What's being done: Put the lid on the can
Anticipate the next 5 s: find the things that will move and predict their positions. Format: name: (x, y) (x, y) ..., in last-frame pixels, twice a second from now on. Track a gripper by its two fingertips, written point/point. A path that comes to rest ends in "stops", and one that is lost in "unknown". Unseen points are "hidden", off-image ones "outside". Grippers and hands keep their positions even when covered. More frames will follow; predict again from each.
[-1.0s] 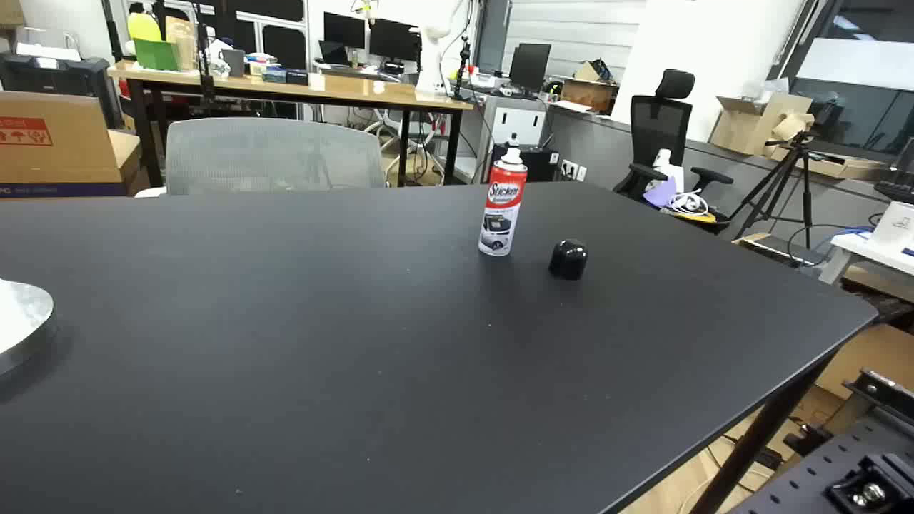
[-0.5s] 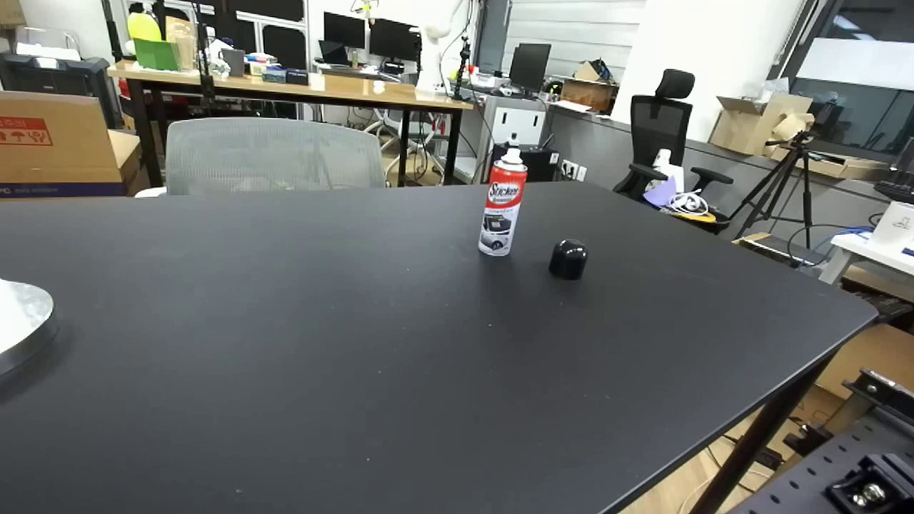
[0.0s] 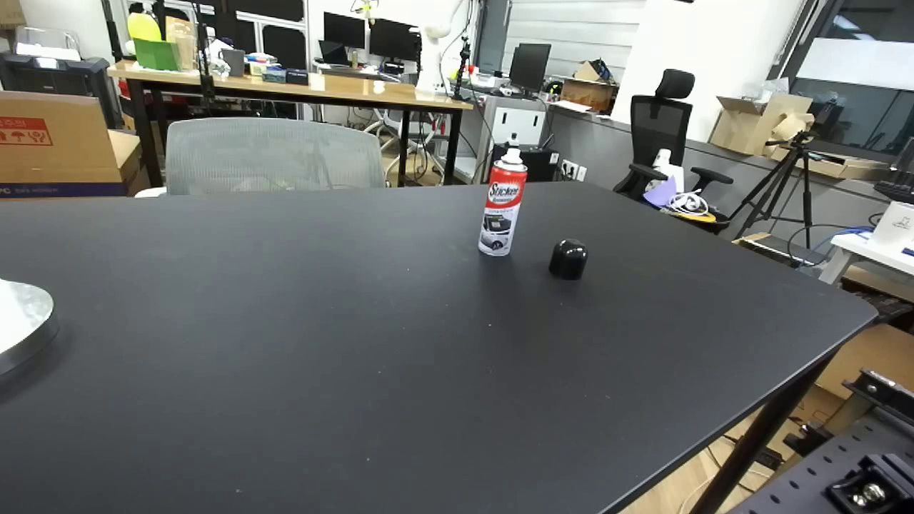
black plastic lid: (568, 260) (568, 260) (568, 260) (568, 260) (568, 260) (568, 260) (568, 260) (567, 261) (567, 260) (567, 237) (565, 182)
gripper: outside (647, 69)/(610, 59) (633, 157)/(605, 160) (633, 205)/(607, 216) (619, 207)/(591, 222) (614, 211)/(587, 228) (599, 222)/(574, 241) (580, 237)/(555, 254) (575, 248)/(559, 258) (576, 228)/(559, 236) (582, 158)/(563, 162)

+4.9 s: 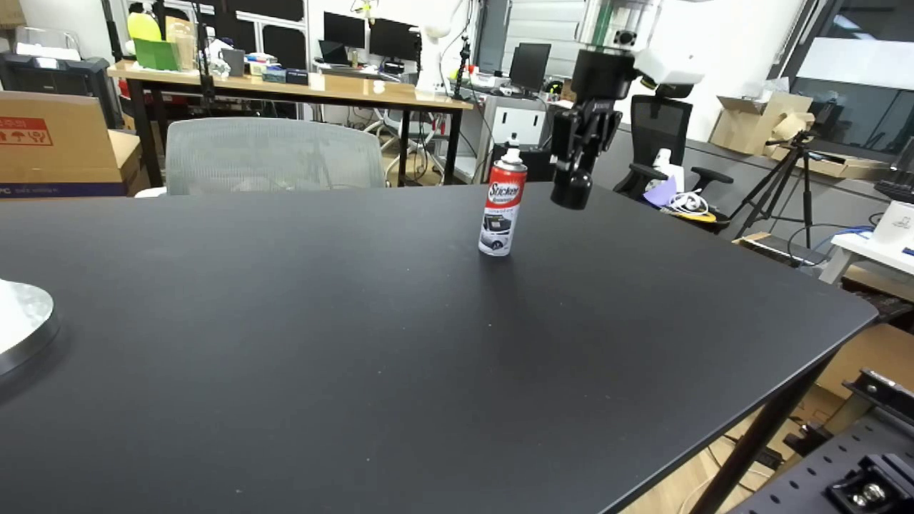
black plastic lid: (571, 190) (548, 160) (525, 129) (514, 136) (512, 146) (512, 149) (513, 150) stops
gripper: (581, 177)/(563, 183) (570, 123)/(550, 124) (534, 111)/(512, 111) (523, 128)/(502, 129) (522, 138)/(500, 139) (523, 140)/(501, 142) (524, 141)/(502, 143) (525, 143)/(502, 144) (524, 143)/(502, 144) (526, 145)/(500, 147) (533, 145)/(495, 147)

